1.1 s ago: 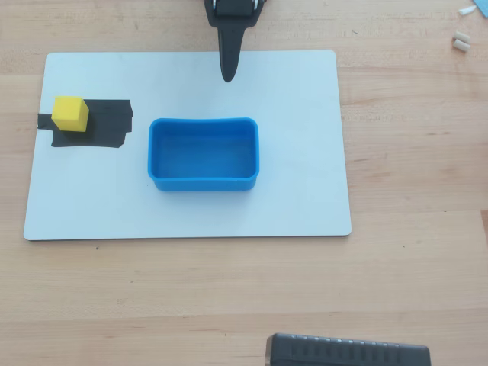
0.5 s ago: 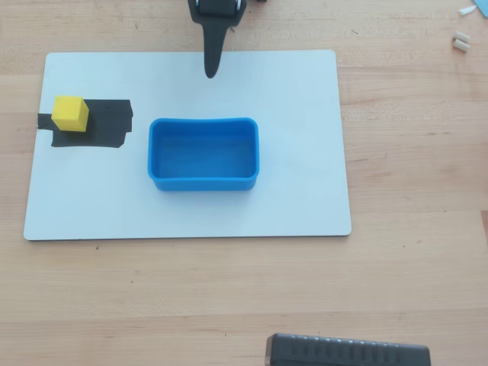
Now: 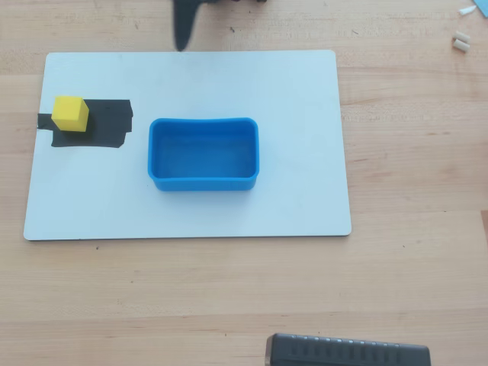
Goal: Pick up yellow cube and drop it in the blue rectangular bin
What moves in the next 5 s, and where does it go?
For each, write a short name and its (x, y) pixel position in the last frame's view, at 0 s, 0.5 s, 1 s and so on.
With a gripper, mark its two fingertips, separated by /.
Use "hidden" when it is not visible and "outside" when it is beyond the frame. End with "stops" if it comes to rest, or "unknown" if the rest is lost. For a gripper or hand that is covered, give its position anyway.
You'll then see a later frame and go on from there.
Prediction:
yellow cube: (70, 114) (70, 114) (70, 114) (70, 114) (70, 114) (75, 101) (116, 102) (166, 113) (211, 130) (220, 159) (220, 159)
gripper: (180, 48)/(180, 48) (92, 64)/(92, 64) (78, 88)/(78, 92) (67, 85)/(60, 126) (76, 94)/(69, 135) (82, 95)/(78, 117) (116, 90)/(111, 115) (183, 108)/(180, 133) (213, 125)/(214, 148) (218, 120)/(220, 151) (242, 76)/(242, 76)

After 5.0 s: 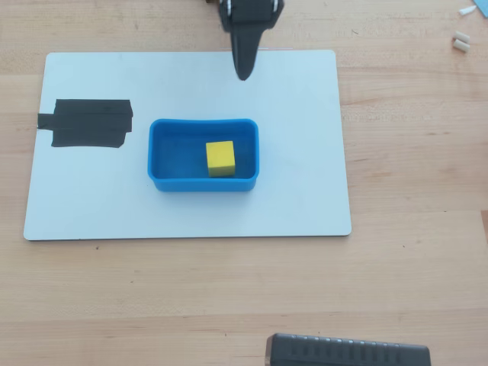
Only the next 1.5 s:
gripper: (242, 76)/(242, 76) (236, 88)/(236, 88) (236, 88)/(236, 88) (224, 88)/(224, 88)

